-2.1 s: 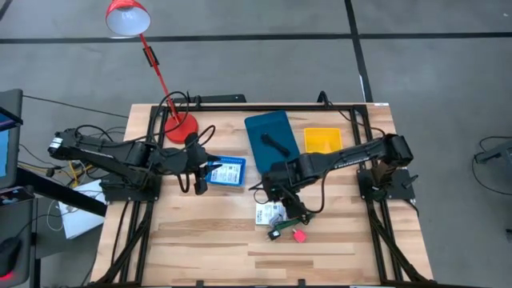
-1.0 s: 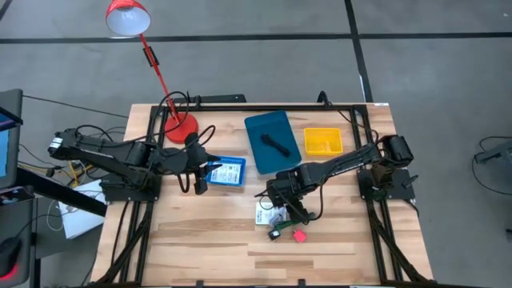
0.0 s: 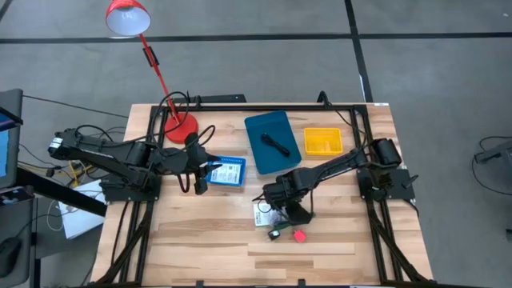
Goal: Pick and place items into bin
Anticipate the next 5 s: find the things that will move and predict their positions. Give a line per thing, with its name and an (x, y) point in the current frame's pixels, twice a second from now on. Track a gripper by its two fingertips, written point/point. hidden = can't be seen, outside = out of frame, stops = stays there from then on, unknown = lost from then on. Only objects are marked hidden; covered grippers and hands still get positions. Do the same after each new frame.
coiled white cable: (277, 219) (277, 218) (277, 217) (278, 187) (279, 157) (279, 138) (280, 137) stops
robot's right gripper: (289, 210)/(287, 203) (290, 208)/(289, 206) (291, 204)/(290, 203) (285, 161)/(284, 160) (292, 125)/(292, 121) (290, 158)/(292, 153) (291, 185)/(293, 179) (285, 201)/(291, 190) (289, 212)/(297, 203) (297, 211)/(305, 202) (301, 203)/(303, 202)

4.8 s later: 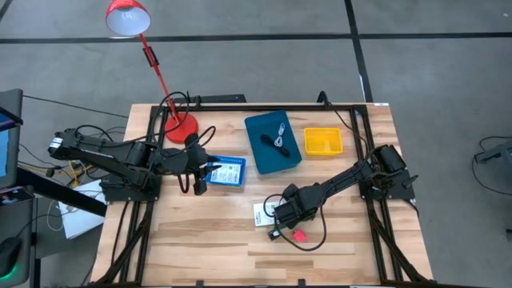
robot's right gripper: (299, 210)/(305, 203) (301, 188)/(302, 186) (286, 151)/(288, 149) (283, 128)/(287, 124) (280, 131)/(287, 121) (292, 170)/(296, 159) (299, 215)/(305, 204) (298, 235)/(305, 224) (296, 243)/(303, 232) (295, 241)/(301, 230) (295, 245)/(300, 234)

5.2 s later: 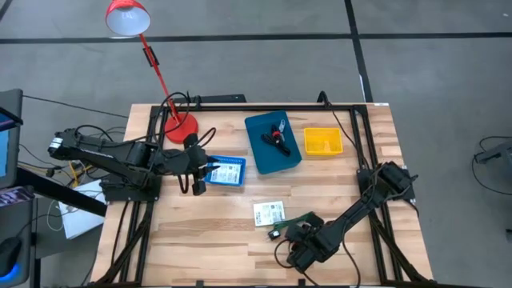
robot's right gripper: (295, 243)/(299, 236) (299, 249)/(302, 241) (307, 250)/(310, 237) (301, 244)/(301, 230) (293, 238)/(293, 224) (292, 243)/(291, 229) (291, 243)/(291, 229) (291, 244)/(290, 230) (295, 244)/(295, 230) (293, 245)/(293, 231) (294, 247)/(294, 239)

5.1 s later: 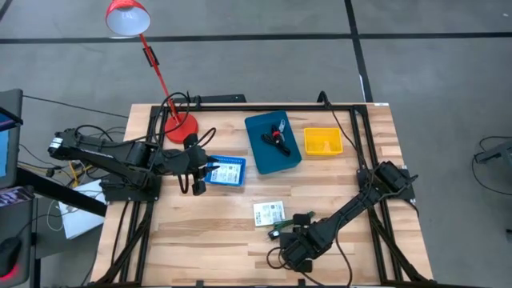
robot's right gripper: (296, 249)/(296, 241) (317, 233)/(317, 225) (308, 188)/(309, 180) (310, 148)/(311, 141) (315, 140)/(319, 131) (315, 141)/(319, 132) (309, 166)/(311, 157) (284, 222)/(284, 213) (281, 236)/(280, 227) (278, 241)/(274, 229) (277, 240)/(273, 229)

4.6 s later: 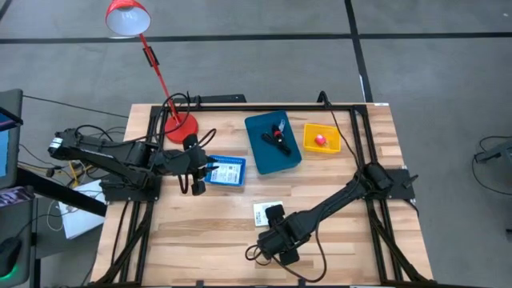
robot's right gripper: (277, 241)/(274, 230) (276, 240)/(272, 229) (275, 239)/(271, 227) (275, 239)/(270, 227) (276, 242)/(271, 230) (278, 242)/(274, 229) (280, 243)/(277, 231) (281, 240)/(279, 233) (290, 220)/(288, 213) (283, 178)/(283, 171) (297, 138)/(300, 132)

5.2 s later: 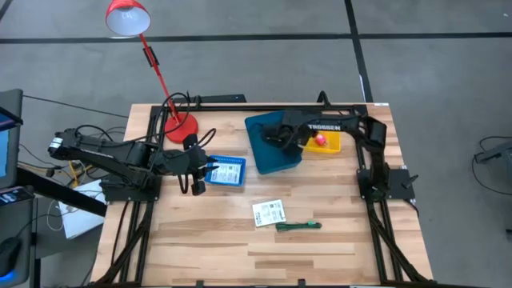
robot's right gripper: (308, 134)/(310, 129) (318, 139)/(322, 132) (316, 143)/(320, 133) (303, 171)/(305, 161) (300, 199)/(304, 190) (299, 206)/(302, 198) (299, 217)/(301, 209) (302, 225)/(304, 215) (303, 225)/(305, 214) (303, 229)/(305, 219) (301, 227)/(302, 220)

